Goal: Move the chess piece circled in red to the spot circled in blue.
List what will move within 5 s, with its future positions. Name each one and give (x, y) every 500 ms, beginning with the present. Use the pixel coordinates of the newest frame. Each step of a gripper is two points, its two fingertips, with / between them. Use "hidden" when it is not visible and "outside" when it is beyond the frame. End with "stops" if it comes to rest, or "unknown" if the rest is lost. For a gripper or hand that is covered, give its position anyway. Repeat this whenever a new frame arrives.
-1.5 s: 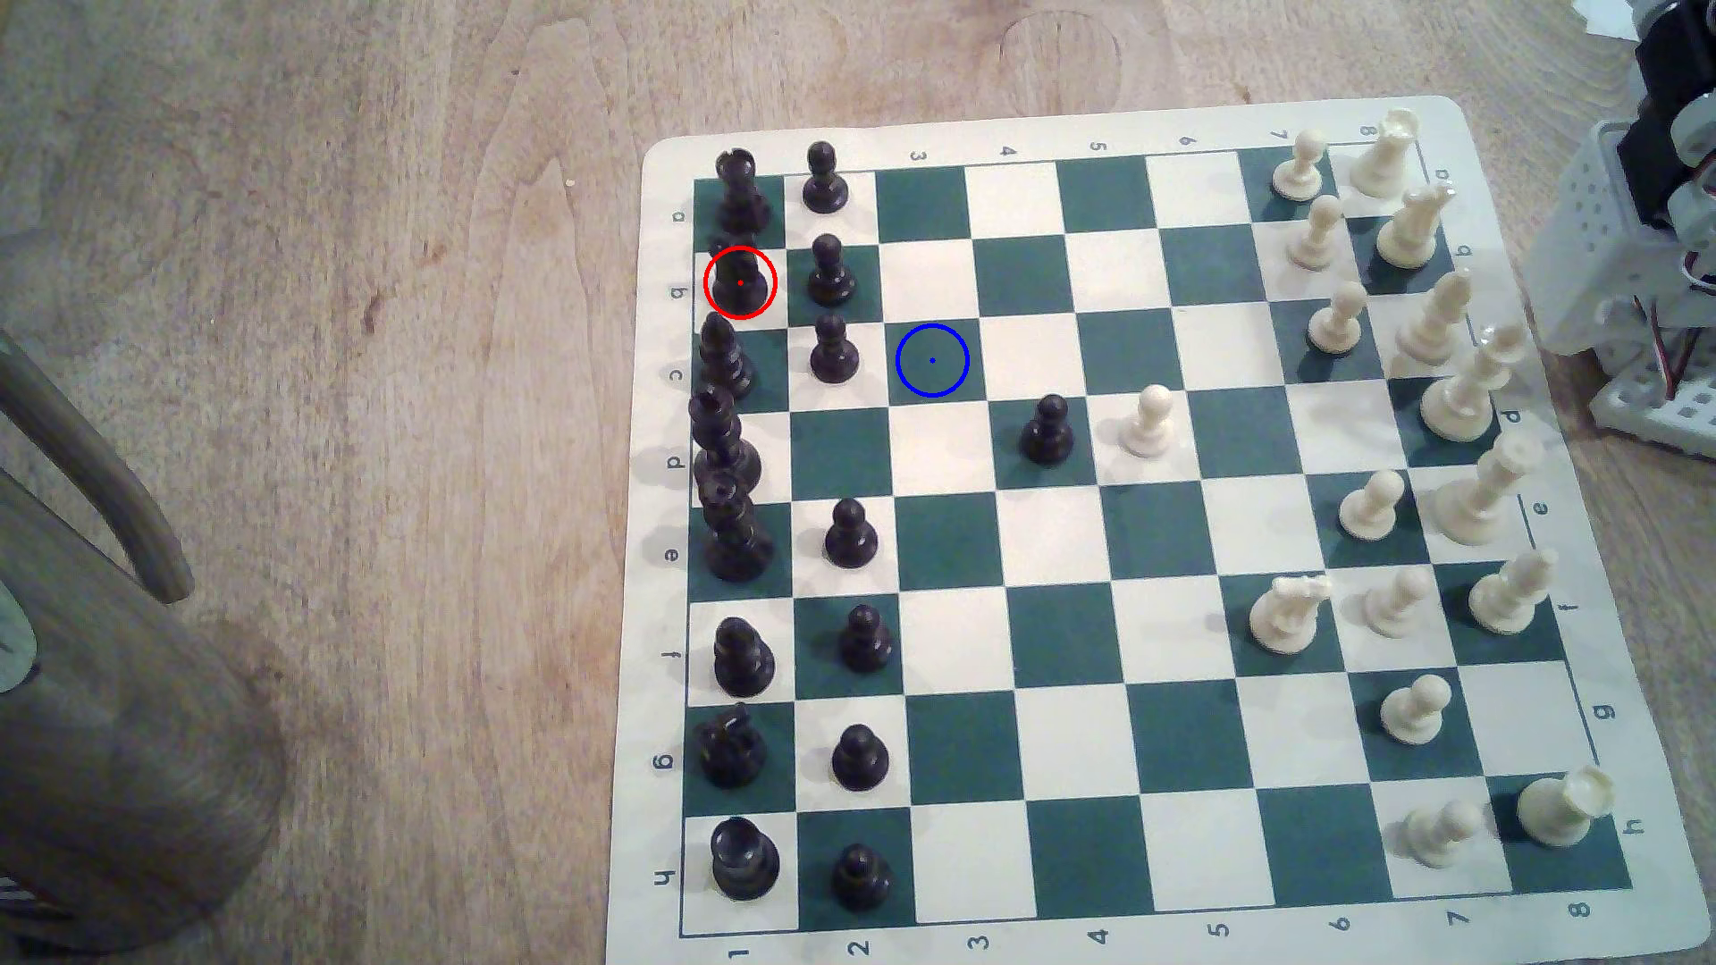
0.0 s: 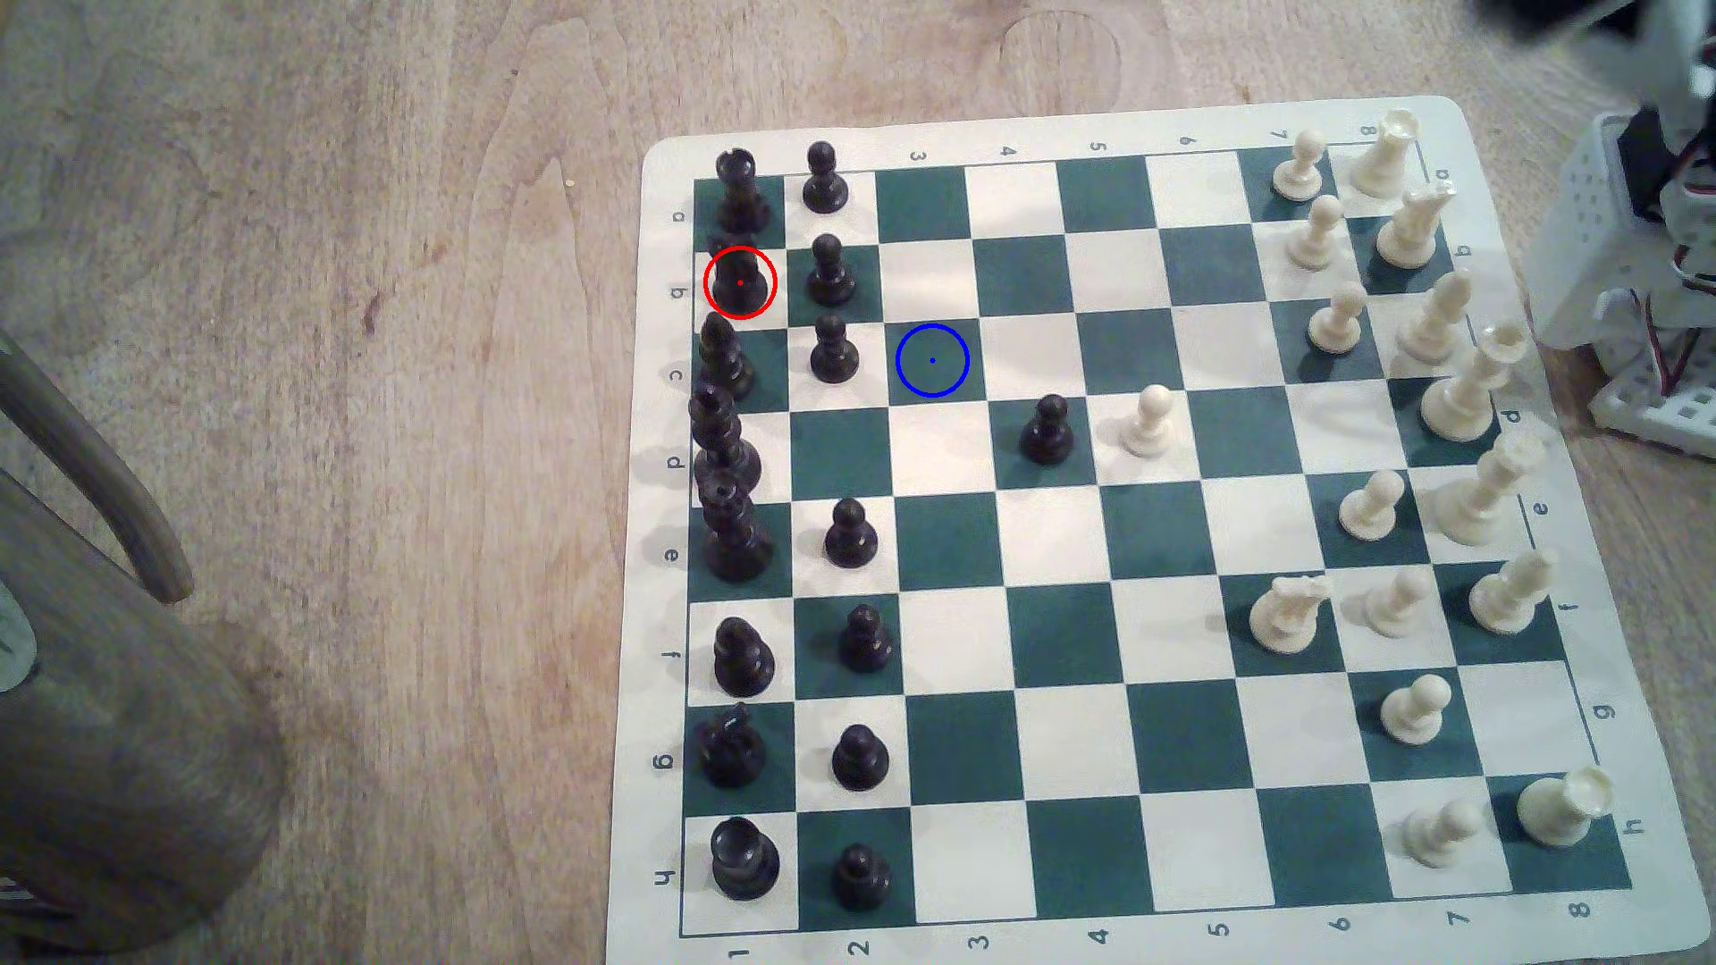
gripper: outside (970, 143)/(970, 142) (735, 203)/(738, 188) (689, 237)/(693, 220) (696, 220)/(700, 203) (711, 242)/(716, 220) (711, 242)/(717, 216) (716, 232)/(722, 206) (709, 232)/(717, 205) (717, 245)/(724, 218) (723, 259)/(729, 238)

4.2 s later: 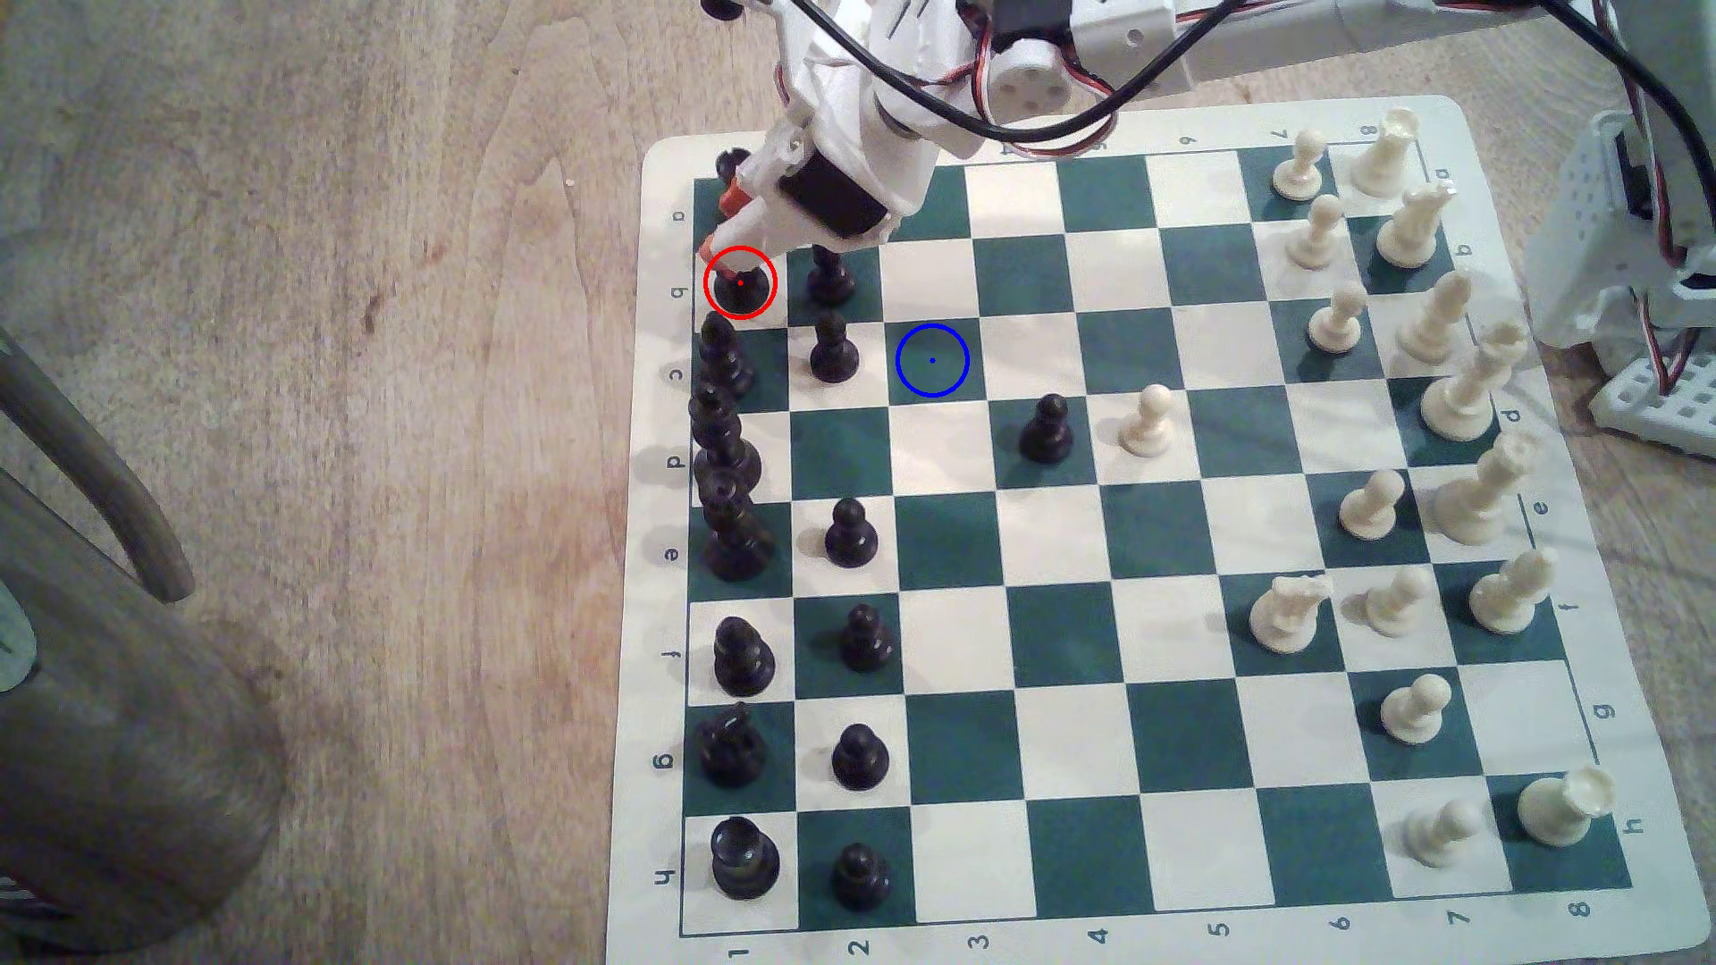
black chess knight: (737, 273) (737, 273) (745, 270) (780, 251) (816, 232) (864, 268) (915, 318) (931, 336) stops
gripper: (713, 239)/(721, 212) (722, 260)/(730, 233) (721, 257)/(724, 248) (705, 251)/(707, 245) (783, 199)/(785, 192) (932, 311)/(933, 304) (926, 324)/(926, 318) (918, 337)/(919, 330) (921, 340)/(923, 317) (932, 311)/(939, 238) (1114, 298)/(1106, 225)

